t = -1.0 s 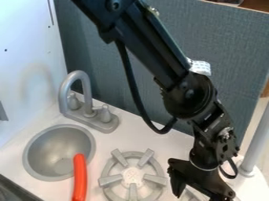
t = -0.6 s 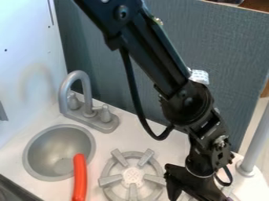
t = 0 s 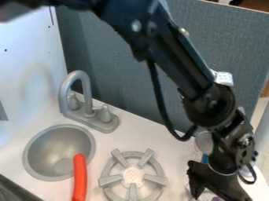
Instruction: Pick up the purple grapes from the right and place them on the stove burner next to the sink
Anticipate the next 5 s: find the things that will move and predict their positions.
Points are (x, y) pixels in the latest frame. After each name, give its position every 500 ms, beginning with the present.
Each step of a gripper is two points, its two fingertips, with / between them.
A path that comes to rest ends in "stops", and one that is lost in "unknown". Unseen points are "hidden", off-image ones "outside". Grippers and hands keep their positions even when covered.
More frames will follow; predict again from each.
purple grapes: (219, 199) (219, 199) hidden hidden (177, 199) (157, 185) (130, 165) (125, 164) (130, 170) (131, 168) (131, 167)
black robot gripper: (195, 199)/(231, 199) (200, 199)/(234, 199) (204, 199)/(232, 199) (189, 199)/(214, 199) (173, 199)/(197, 199) (146, 184)/(169, 189) (119, 166)/(140, 168) (115, 166)/(135, 167) (121, 172)/(139, 174) (112, 161)/(140, 162) (119, 160)/(151, 165)

